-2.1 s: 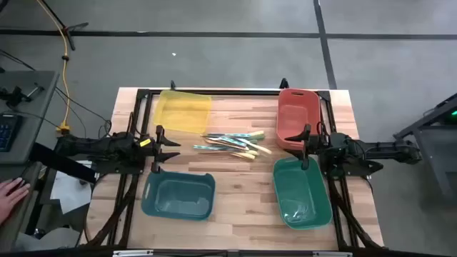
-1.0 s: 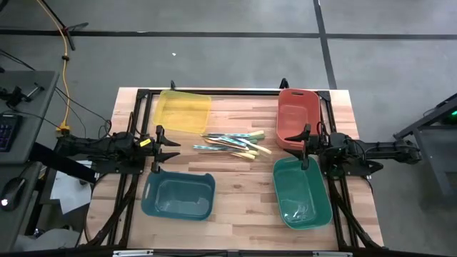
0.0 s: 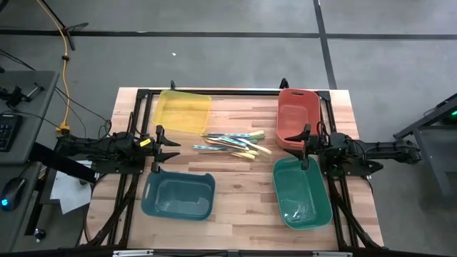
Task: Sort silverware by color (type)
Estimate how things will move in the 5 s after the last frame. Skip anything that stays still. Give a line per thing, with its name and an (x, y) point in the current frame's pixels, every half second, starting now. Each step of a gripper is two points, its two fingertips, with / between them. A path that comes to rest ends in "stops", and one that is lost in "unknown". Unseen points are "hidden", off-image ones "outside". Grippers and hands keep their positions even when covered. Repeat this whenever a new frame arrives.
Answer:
robot's left gripper: (181, 146)/(180, 153) (181, 146)/(180, 153) (180, 135)/(181, 142) (181, 145)/(180, 152) (181, 145)/(180, 152) (181, 145)/(180, 152) (181, 145)/(180, 152) (181, 145)/(180, 152) (181, 145)/(180, 152) (181, 145)/(180, 152) (179, 142)/(179, 149)
robot's right gripper: (283, 148)/(284, 139) (283, 148)/(284, 139) (284, 148)/(284, 139) (283, 148)/(284, 139) (283, 148)/(284, 139) (283, 148)/(284, 139) (283, 148)/(284, 139) (283, 148)/(284, 139) (283, 148)/(284, 139) (287, 143)/(287, 135) (300, 133)/(300, 124)

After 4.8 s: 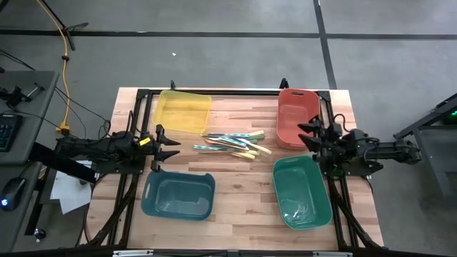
robot's left gripper: (181, 145)/(180, 152) (174, 134)/(174, 141) (179, 125)/(180, 132) stops
robot's right gripper: (300, 133)/(299, 125) (306, 130)/(304, 121) (269, 130)/(271, 121) (247, 144)/(250, 136) (238, 152)/(239, 144) (234, 152)/(236, 144) (234, 149)/(234, 146) (232, 149)/(233, 146) (232, 145)/(233, 141) (233, 150)/(234, 147) (234, 153)/(234, 149)

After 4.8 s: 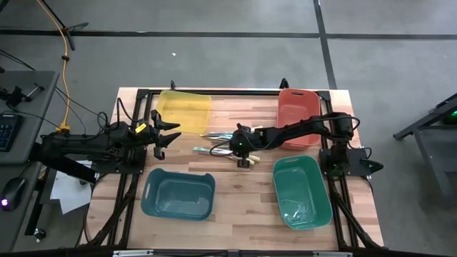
slim wooden utensil: (222, 138) (222, 138) (222, 138) (222, 138) (222, 138) (222, 138) (224, 138) (227, 138) (231, 134) (225, 122) (214, 120)
robot's left gripper: (181, 126)/(182, 133) (182, 126)/(183, 134) (182, 127)/(183, 134) (182, 127)/(183, 134) (182, 127)/(183, 134) (183, 127)/(183, 134) (182, 127)/(183, 134) (182, 127)/(183, 134) (183, 127)/(184, 134) (189, 125)/(190, 132) (202, 123)/(204, 136)
robot's right gripper: (233, 152)/(233, 148) (234, 153)/(234, 150) (237, 150)/(237, 146) (238, 151)/(238, 147) (240, 150)/(240, 149) (241, 150)/(241, 149) (242, 148)/(242, 148) (242, 142)/(242, 142) (244, 138)/(244, 138) (230, 126)/(230, 126) (225, 126)/(225, 126)

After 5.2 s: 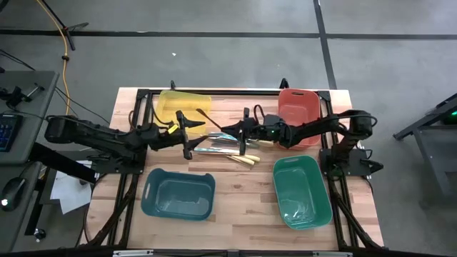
slim wooden utensil: (213, 122) (213, 127) (212, 128) (212, 129) (208, 128) (196, 123) (187, 117) (185, 113) (183, 108) stops
robot's left gripper: (206, 123)/(209, 136) (211, 126)/(213, 139) (219, 129)/(220, 142) (217, 130)/(217, 134) (215, 127)/(215, 128) (201, 123)/(202, 124) (197, 118)/(197, 119) (193, 101)/(193, 101) (180, 97)/(180, 98) (178, 110)/(178, 110) (176, 111)/(177, 113)
robot's right gripper: (221, 129)/(221, 129) (220, 134)/(220, 134) (219, 138)/(219, 138) (219, 135)/(219, 135) (222, 133)/(222, 129) (244, 133)/(245, 126) (253, 130)/(255, 123) stops

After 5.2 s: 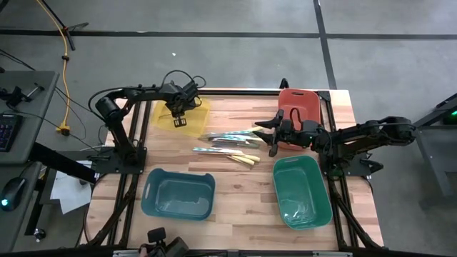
robot's left gripper: (177, 111)/(177, 112) (174, 107)/(175, 112) (187, 85)/(190, 92) (198, 115)/(198, 122) (198, 125)/(197, 133) stops
robot's right gripper: (253, 131)/(255, 124) (253, 131)/(255, 124) (253, 131)/(255, 123) (253, 131)/(255, 123) (253, 131)/(255, 124) (249, 131)/(250, 125) (250, 156)/(251, 150) (254, 161)/(255, 154) stops

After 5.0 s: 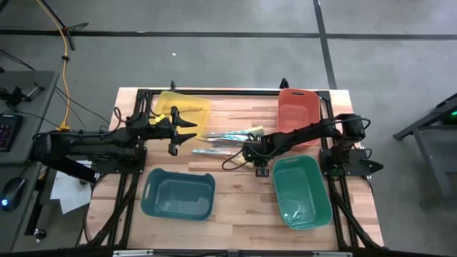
wooden knife: (227, 153) (229, 153) (230, 152) (231, 149) (234, 145) (234, 138) (226, 129) (223, 125) (223, 125) (218, 128) (216, 130)
slim wooden utensil: (220, 156) (215, 172) stops
cream-handled knife: (236, 153) (237, 154) (237, 153) (239, 151) (244, 147) (249, 142) (247, 138) (243, 136) (242, 134) (238, 137) (237, 138)
robot's left gripper: (198, 126)/(197, 134) (198, 126)/(197, 134) (198, 126)/(197, 134) (198, 126)/(197, 134) (198, 126)/(198, 134) (198, 127)/(198, 134) (201, 125)/(200, 133) (205, 125)/(205, 133) (206, 122)/(206, 130) (217, 126)/(217, 134) (222, 127)/(222, 134)
robot's right gripper: (256, 160)/(256, 157) (256, 159)/(256, 157) (260, 159)/(260, 157) (262, 156)/(262, 154) (267, 150)/(267, 148) (264, 149)/(264, 147) (234, 136)/(235, 133) (228, 134)/(228, 131) (228, 132)/(228, 130) (221, 137)/(221, 134) (221, 138)/(221, 135)

